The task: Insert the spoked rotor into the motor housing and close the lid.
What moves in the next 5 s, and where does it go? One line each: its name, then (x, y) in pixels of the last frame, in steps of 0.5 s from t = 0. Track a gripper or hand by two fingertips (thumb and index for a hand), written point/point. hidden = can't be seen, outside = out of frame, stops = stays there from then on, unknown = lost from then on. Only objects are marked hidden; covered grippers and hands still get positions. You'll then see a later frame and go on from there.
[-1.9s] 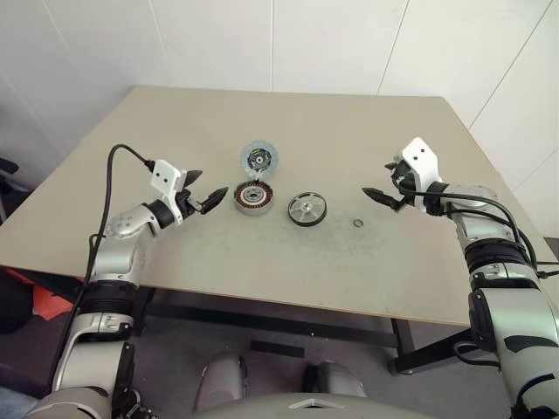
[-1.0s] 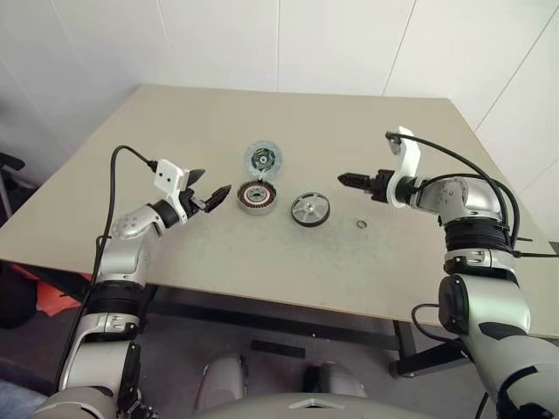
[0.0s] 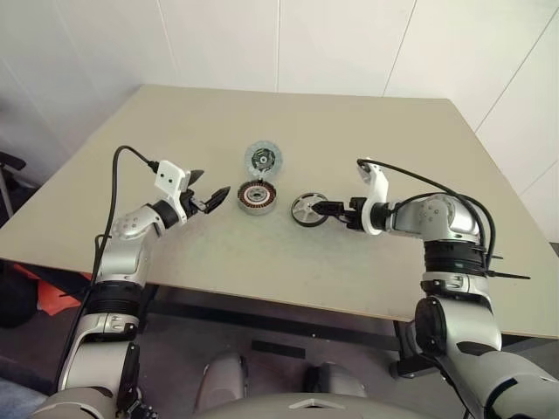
spoked metal rotor: (310, 209) (309, 209) (309, 200) (328, 185) (347, 178) (352, 177) (351, 177) (348, 176) (347, 175) (343, 175) (341, 175)
round lid with circuit board: (264, 159) (263, 160) (263, 160) (264, 159) (262, 158) (262, 158) (260, 158) (258, 158) (258, 158) (254, 158) (252, 158)
left gripper: (231, 187)/(204, 170) (231, 188)/(204, 171) (231, 188)/(204, 171) (233, 191)/(208, 174) (233, 196)/(208, 179) (233, 197)/(208, 181) (234, 197)/(210, 181) (237, 198)/(214, 180) (235, 202)/(209, 185) (234, 204)/(209, 187) (236, 204)/(214, 185)
right gripper: (311, 207)/(322, 210) (315, 210)/(322, 212) (318, 203)/(323, 204) (337, 189)/(341, 188) (355, 181)/(358, 179) (358, 167)/(367, 163) (350, 140)/(370, 133) (281, 204)/(290, 177) (249, 225)/(252, 189) (244, 212)/(246, 182) (250, 205)/(252, 177)

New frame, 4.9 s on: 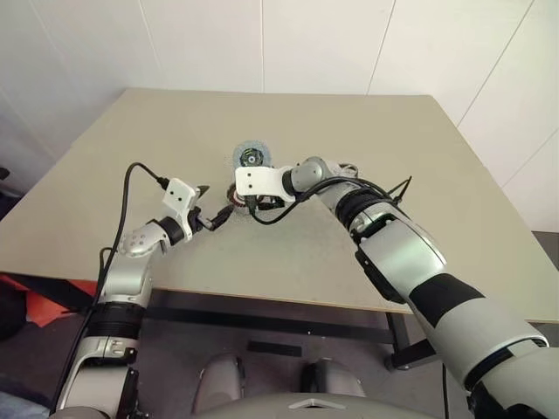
spoked metal rotor: (340, 175) (344, 176) (348, 177) (357, 179) stops
motor housing with copper coils: (245, 197) (249, 197) (254, 196) (262, 196) stops
round lid with circuit board: (252, 158) (255, 157) (259, 157) (268, 157) stops
small metal ring: hidden hidden (357, 222) (365, 225) stops
left gripper: (234, 204)/(210, 186) (242, 203)/(229, 179) (250, 203)/(250, 176) (259, 208)/(265, 179) (264, 208)/(274, 179) (261, 206)/(276, 181) (256, 207)/(278, 182) (255, 206)/(280, 182) (253, 207)/(281, 183) (252, 207)/(280, 185) (252, 206)/(276, 186)
right gripper: (245, 209)/(247, 182) (266, 185)/(271, 156) (284, 163)/(292, 134) (295, 161)/(306, 134) (300, 164)/(312, 137) (300, 162)/(313, 135) (300, 160)/(313, 133) (300, 159)/(314, 132) (300, 156)/(314, 129) stops

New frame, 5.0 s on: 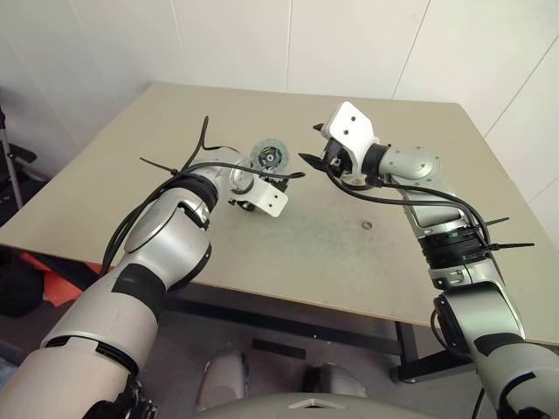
motor housing with copper coils: (263, 195) (266, 195) (294, 193) (317, 199) (322, 208) (318, 212) (315, 215) (316, 215) (316, 215) (310, 215) (310, 216)
round lid with circuit board: (270, 156) (273, 155) (304, 153) (332, 161) (340, 172) (335, 175) (338, 179) (340, 179) (339, 179) (332, 180) (333, 180)
left gripper: (252, 206)/(276, 186) (255, 206)/(279, 186) (282, 205)/(307, 184) (304, 212)/(331, 191) (307, 220)/(338, 200) (302, 224)/(334, 204) (294, 228)/(330, 201) (273, 204)/(284, 172) (255, 179)/(242, 153) (252, 165)/(223, 152) (251, 164)/(222, 151)
right gripper: (298, 154)/(313, 127) (300, 152)/(314, 126) (306, 153)/(320, 126) (313, 148)/(329, 122) (315, 144)/(333, 118) (311, 143)/(329, 117) (308, 141)/(327, 115) (335, 141)/(355, 118) (359, 169)/(378, 150) (360, 212)/(378, 195) (356, 222)/(374, 205)

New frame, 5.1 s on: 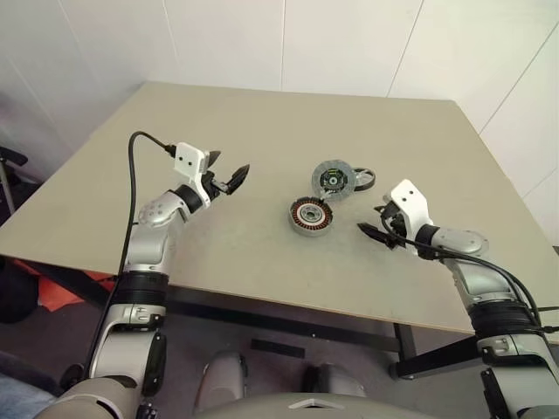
spoked metal rotor: (357, 179) (355, 179) (350, 178) stops
small metal ring: (365, 226) (362, 226) (358, 224) (356, 223) (334, 209) (309, 203) (304, 209) stops
left gripper: (250, 164)/(221, 151) (250, 166)/(221, 152) (254, 188)/(229, 172) (255, 196)/(231, 179) (254, 195)/(230, 178) (254, 195)/(229, 179) (253, 197)/(228, 180) (252, 197)/(228, 180) (252, 197)/(227, 180) (253, 200)/(229, 183) (254, 204)/(230, 185)
right gripper: (356, 224)/(374, 208) (359, 230)/(376, 216) (354, 227)/(363, 218) (351, 226)/(358, 219) (331, 213)/(336, 204) (306, 206)/(311, 198) (301, 213)/(306, 205) (300, 215)/(305, 207) (301, 213)/(308, 201) (343, 160)/(351, 155) (375, 143)/(389, 144)

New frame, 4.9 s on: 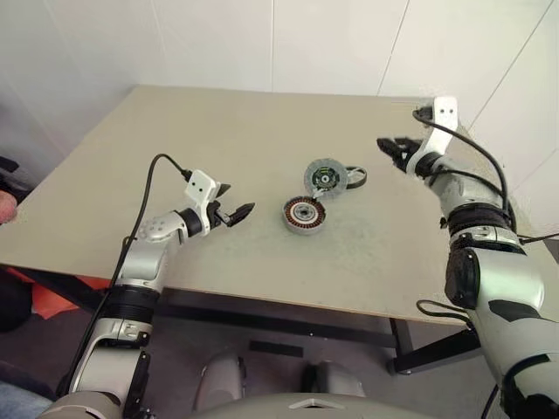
left gripper: (255, 203)/(231, 185) (250, 205)/(226, 187) (249, 208)/(226, 190) (249, 210)/(226, 191) (250, 211)/(227, 191) (250, 212)/(227, 192) stops
right gripper: (377, 140)/(394, 139) (365, 158)/(369, 163) (362, 172)/(368, 173) (361, 180)/(366, 179) (358, 179)/(363, 179) (351, 177)/(357, 178) (348, 180)/(354, 180) (346, 180)/(352, 181) (342, 185)/(348, 179) (339, 190)/(345, 175) (337, 190)/(344, 172)
human hand: (10, 196)/(15, 209) (27, 210)/(29, 223) (39, 216)/(37, 229) (45, 219)/(42, 232) (42, 218)/(40, 230) (36, 218)/(32, 232) (32, 215)/(28, 232) (19, 211)/(20, 228) (6, 207)/(28, 227) (3, 204)/(39, 226) (7, 199)/(45, 222)

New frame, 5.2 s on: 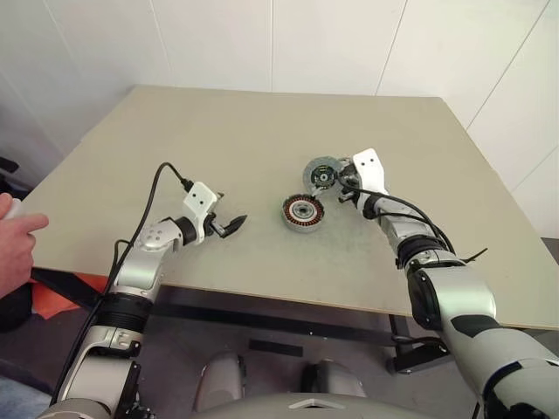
spoked metal rotor: (344, 174) (348, 172) (348, 172) (348, 171) (351, 169) (350, 169) (348, 168) (350, 165) (351, 164) (351, 164) hidden
left gripper: (247, 216)/(224, 195) (246, 216)/(223, 196) (248, 218)/(225, 197) (245, 220)/(224, 199) (245, 221)/(223, 199) (245, 222)/(223, 200) (245, 223)/(223, 202) (245, 226)/(224, 203) stops
right gripper: (337, 189)/(343, 170) (342, 192)/(348, 169) (359, 180)/(362, 175) (344, 182)/(354, 178) (338, 188)/(354, 175) (341, 185)/(354, 175) (346, 182)/(357, 173) (358, 172)/(363, 163) (353, 175)/(356, 161) (346, 176)/(345, 160) (341, 176)/(335, 159)
human hand: (10, 196)/(47, 220) (10, 196)/(50, 218) (56, 211)/(59, 222) (52, 210)/(51, 223) (38, 199)/(45, 216) (41, 202)/(50, 217) (39, 202)/(60, 221) (22, 193)/(54, 212) (6, 184)/(50, 203) (3, 185)/(45, 194) (2, 176)/(45, 186)

